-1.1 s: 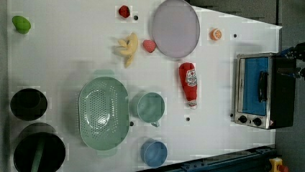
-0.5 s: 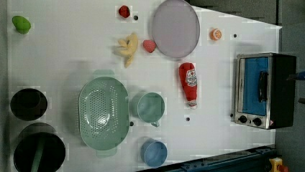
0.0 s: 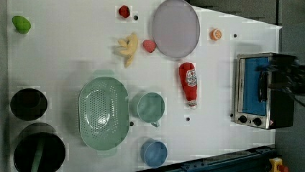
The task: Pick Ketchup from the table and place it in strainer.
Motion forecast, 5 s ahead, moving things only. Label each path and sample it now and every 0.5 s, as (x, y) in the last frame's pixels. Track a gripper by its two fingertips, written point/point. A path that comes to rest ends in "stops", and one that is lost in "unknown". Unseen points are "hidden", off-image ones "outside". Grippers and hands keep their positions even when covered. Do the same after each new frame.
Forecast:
red plush ketchup bottle: (189, 83) (189, 83) (189, 83) (189, 83) (189, 82) (187, 81) (200, 82) (219, 83) (222, 84) (161, 110) (122, 114)
black two-finger gripper: (256, 68)/(268, 86) (213, 80)/(229, 85) (200, 76)/(211, 76) (186, 84)/(200, 84) (179, 88)/(193, 88) (180, 86)/(190, 86) (193, 86)/(202, 86) (211, 88)/(220, 88) (210, 90)/(220, 91) (149, 115)/(160, 116) (112, 117)/(123, 118)

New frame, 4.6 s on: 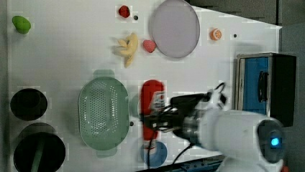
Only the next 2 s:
red plush ketchup bottle: (152, 114) (118, 114) (106, 114) (104, 113) (102, 112)
black two-finger gripper: (141, 118)/(151, 119) (108, 117)/(119, 117) (131, 105)/(144, 110) (175, 88)/(192, 100) (213, 74)/(232, 92)

